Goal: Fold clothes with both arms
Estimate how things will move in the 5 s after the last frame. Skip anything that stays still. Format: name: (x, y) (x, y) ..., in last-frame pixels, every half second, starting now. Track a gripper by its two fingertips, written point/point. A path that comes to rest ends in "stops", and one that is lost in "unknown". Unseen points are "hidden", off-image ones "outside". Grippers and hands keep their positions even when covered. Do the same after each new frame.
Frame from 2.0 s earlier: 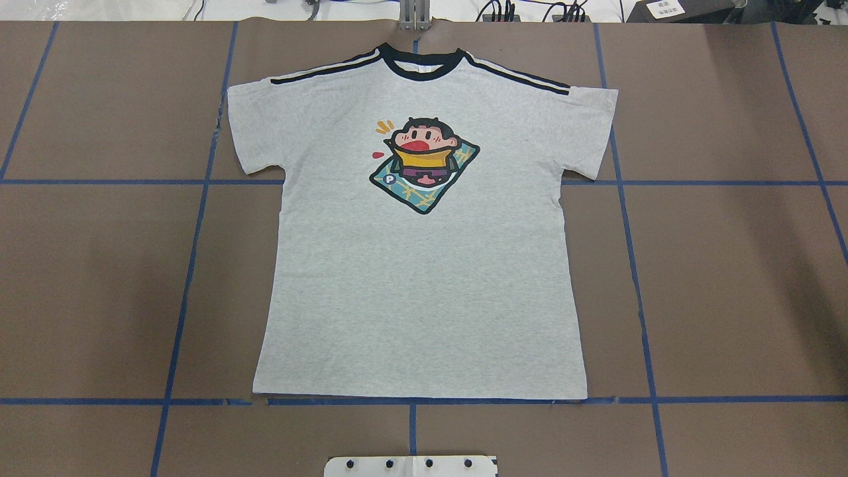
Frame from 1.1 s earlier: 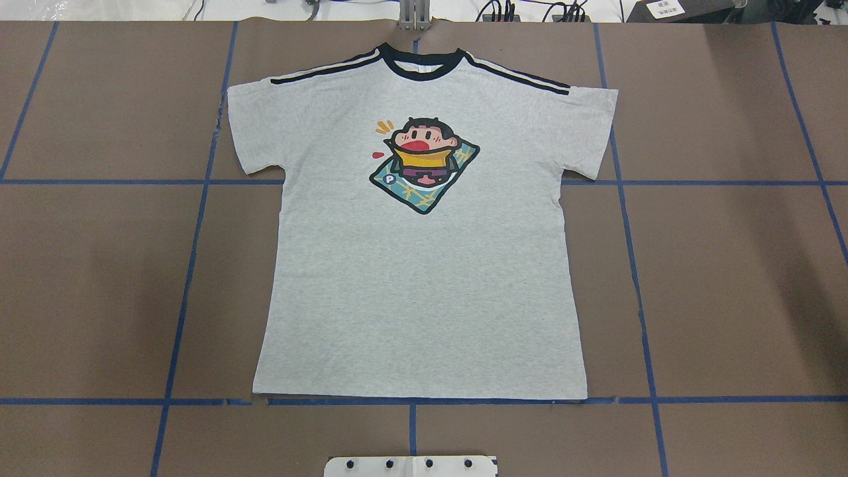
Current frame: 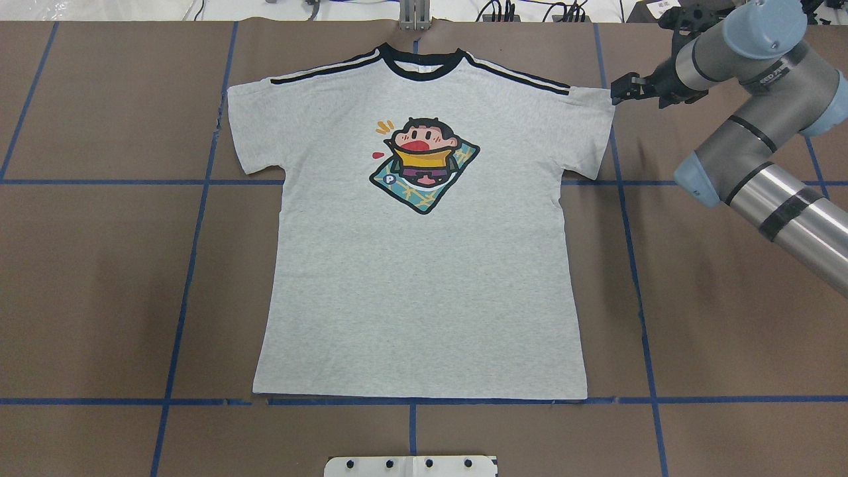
robot's left gripper: outside outside outside outside outside outside outside outside (1, 132)/(40, 142) (124, 114)/(164, 116) (182, 97)/(222, 89)
robot's right gripper: (614, 101)/(657, 104) (595, 92)/(633, 98) (596, 95)/(630, 100) (602, 94)/(613, 95) (571, 89)/(571, 89) (522, 89)/(523, 89) (500, 80)/(500, 80) (501, 79)/(505, 79) (492, 73)/(532, 75) (505, 100)/(549, 108) (508, 112)/(553, 120)

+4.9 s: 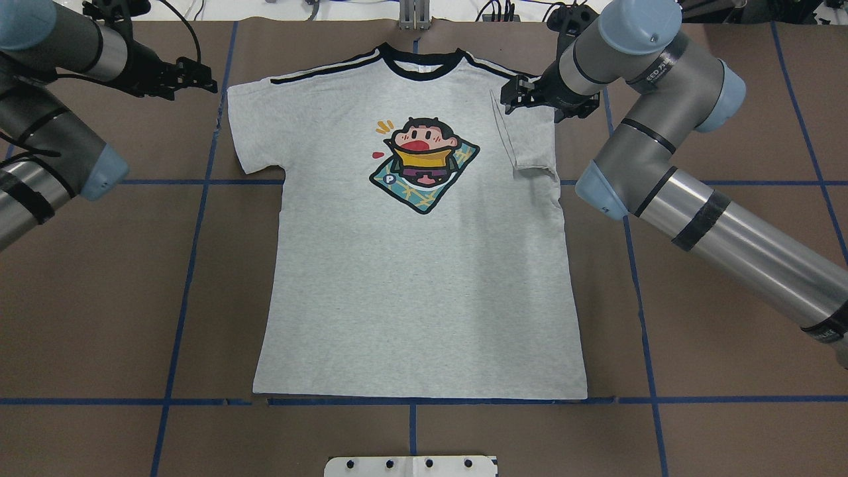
robot's left gripper: (176, 96)/(216, 90) (221, 95)/(258, 87) (226, 99)/(257, 93) (232, 99)/(252, 95) (261, 80)/(261, 80) (316, 73)/(317, 73) (359, 97)/(359, 97) (340, 85)/(341, 85) (360, 67)/(369, 63) (355, 77)/(383, 64) (329, 113)/(358, 99)
robot's right gripper: (509, 111)/(553, 118) (511, 120)/(555, 126) (511, 124)/(555, 130) (506, 131)/(550, 137) (505, 131)/(548, 136) (503, 133)/(547, 138) (503, 134)/(546, 139) (503, 135)/(547, 140) (503, 136)/(547, 141) (503, 139)/(547, 145) (516, 221)/(563, 235)

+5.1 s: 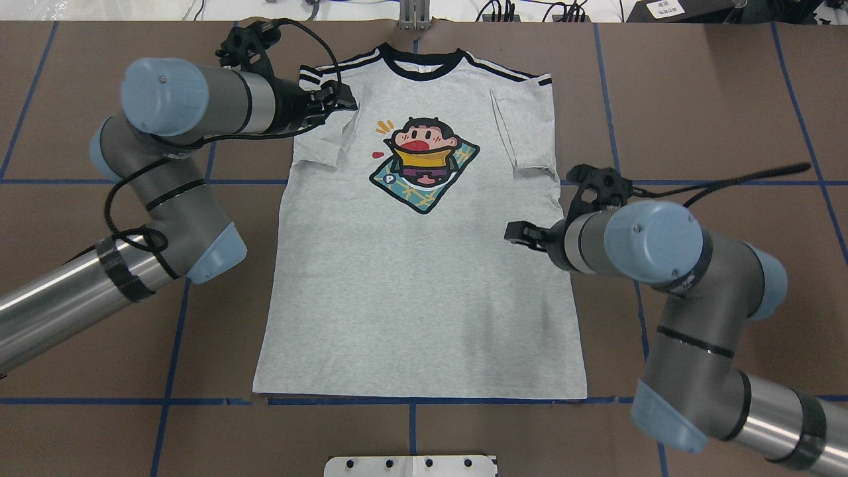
robot's left gripper: (322, 121)/(352, 108) (293, 153)/(325, 140) (288, 152)/(329, 134) (292, 153)/(332, 136) (291, 155)/(332, 138) (297, 165)/(337, 147) (282, 248)/(324, 230) (232, 327)/(278, 310) (237, 377)/(280, 355) (241, 390)/(279, 371) (254, 396)/(276, 386)
robot's right gripper: (516, 241)/(563, 257) (538, 321)/(582, 350) (555, 356)/(593, 393) (556, 375)/(589, 410) (571, 385)/(583, 398) (576, 390)/(577, 392) (572, 382)/(574, 384) (571, 379)/(572, 380) (574, 376)/(576, 378) stops

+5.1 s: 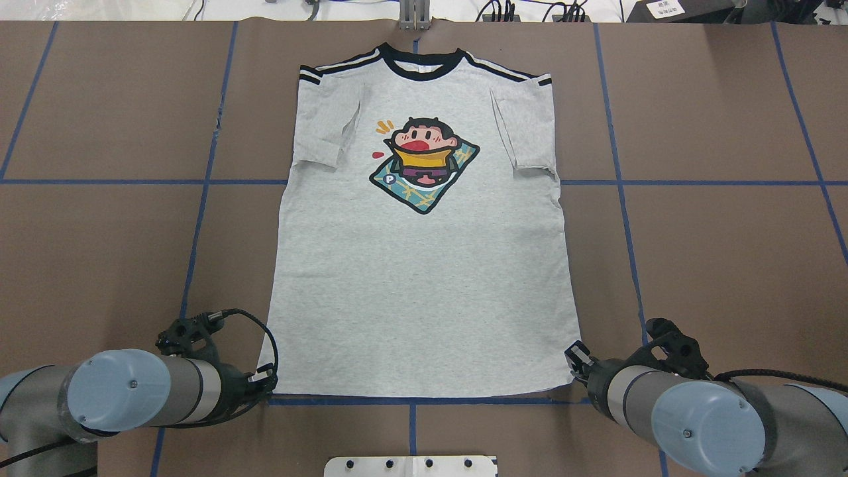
grey printed T-shirt: (421, 231) (422, 231) (420, 247) (416, 275) (418, 239) (416, 201) (414, 185) (413, 181) stops
robot's left gripper: (256, 396)/(273, 388) (267, 391)/(268, 391) (275, 413)/(276, 413) (262, 444)/(263, 443) (278, 320)/(279, 320) (265, 189)/(266, 189) (271, 140)/(272, 139) (277, 122)/(278, 121) (272, 116)/(273, 116) (267, 119)/(282, 112) (268, 115)/(289, 105)
robot's right gripper: (576, 370)/(577, 371) (577, 368)/(579, 370) (579, 394)/(580, 396) (579, 421)/(580, 422) (590, 323)/(591, 324) (571, 191)/(572, 192) (557, 129)/(558, 130) (545, 119)/(546, 120) (548, 111)/(549, 111) (539, 101)/(545, 105) (536, 110)/(550, 122)

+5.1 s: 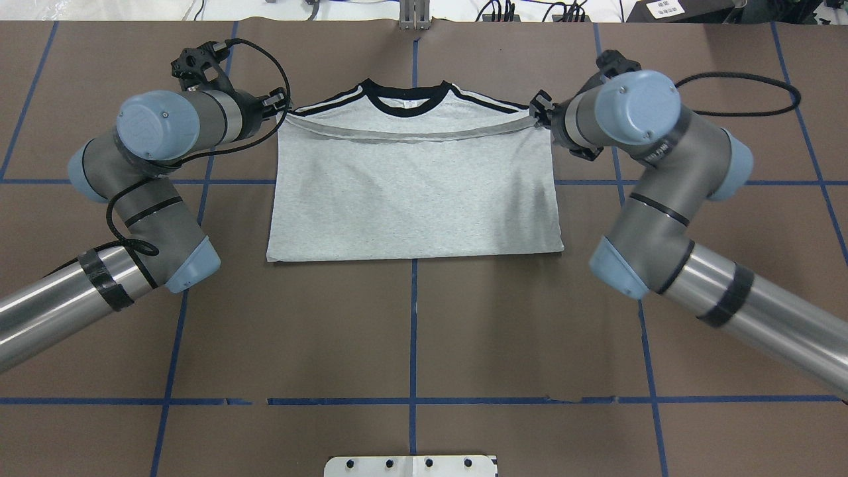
grey printed T-shirt: (413, 178) (413, 178) (413, 178) (413, 178) (421, 187) (439, 215) (469, 287) (482, 338) stops
robot's left gripper: (268, 115)/(289, 105) (269, 112)/(290, 102) (268, 113)/(289, 102) (266, 114)/(287, 103) (267, 114)/(288, 103) (281, 124)/(301, 112) (292, 167)/(322, 145) (277, 246)/(313, 218) (273, 309)/(311, 280) (307, 326)/(342, 299) (311, 320)/(338, 299)
robot's right gripper: (539, 125)/(554, 139) (552, 207)/(571, 227) (545, 228)/(567, 251) (546, 236)/(563, 252) (555, 246)/(556, 247) (570, 307)/(571, 308) (569, 447)/(570, 448) outside (554, 343)/(597, 383) (536, 260)/(577, 300) (535, 253)/(575, 292)

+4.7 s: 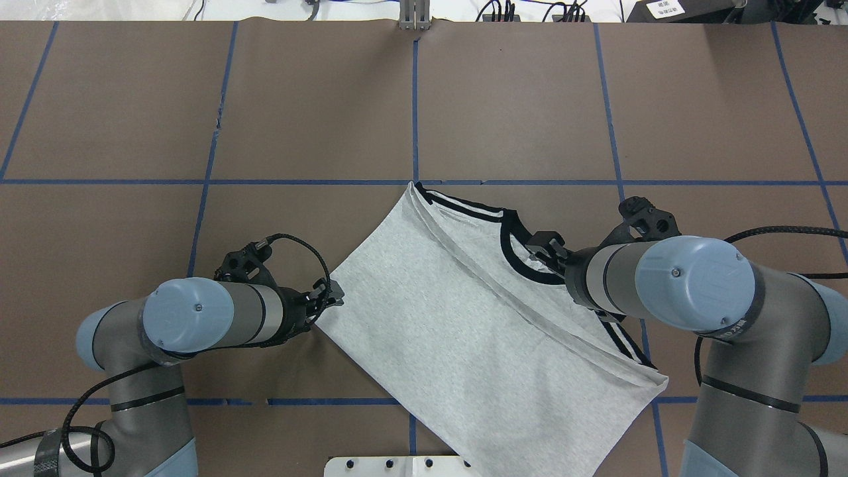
grey printed T-shirt: (482, 338) (483, 338) (473, 326) (424, 285) (408, 251) stops
robot's left gripper: (309, 325)/(341, 300) (315, 314)/(335, 298) (313, 276)/(314, 275) (298, 171)/(299, 171) (331, 102)/(332, 102) (333, 96)/(345, 85) (316, 94)/(335, 77) (311, 95)/(330, 77) stops
robot's right gripper: (535, 256)/(576, 295) (535, 252)/(575, 291) (535, 253)/(575, 291) (535, 252)/(575, 291) (518, 244)/(556, 283) (488, 256)/(530, 290) (472, 315)/(526, 316) (460, 332)/(510, 317) (460, 344)/(508, 328) (507, 348)/(554, 329) (523, 355)/(573, 336)

